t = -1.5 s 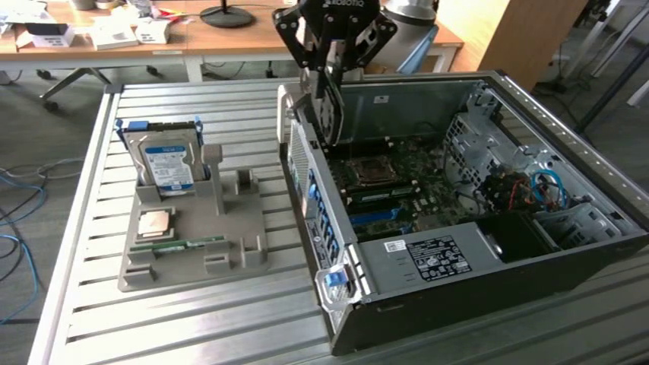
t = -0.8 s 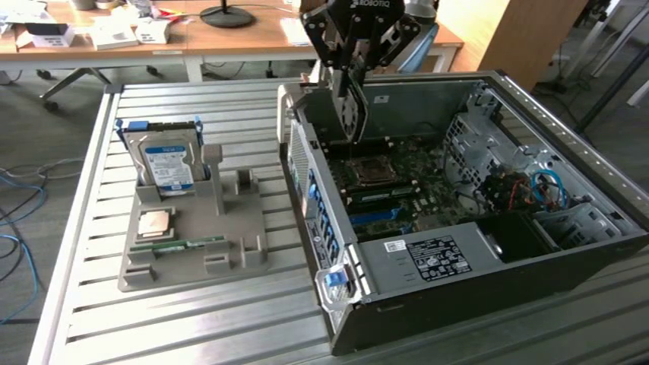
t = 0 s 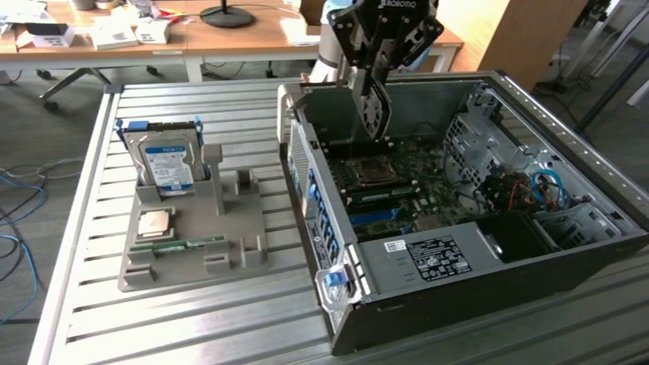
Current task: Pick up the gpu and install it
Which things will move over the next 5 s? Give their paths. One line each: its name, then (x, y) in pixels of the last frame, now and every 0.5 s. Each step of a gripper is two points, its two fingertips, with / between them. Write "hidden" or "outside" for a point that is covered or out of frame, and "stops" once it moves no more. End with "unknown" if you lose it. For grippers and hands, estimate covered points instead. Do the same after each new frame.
green graphics card: (370, 100) (382, 99) (394, 98) (407, 96) (416, 95) (425, 94) (433, 93) (439, 92) (443, 91) stops
gripper: (374, 90)/(362, 91) (387, 89)/(375, 90) (399, 88)/(388, 88) (411, 87)/(399, 87) (421, 86)/(410, 87) (429, 85)/(419, 86) (439, 85)/(428, 85) (449, 84)/(438, 84) (450, 83)/(440, 84) (454, 83)/(443, 84) (456, 83)/(446, 84)

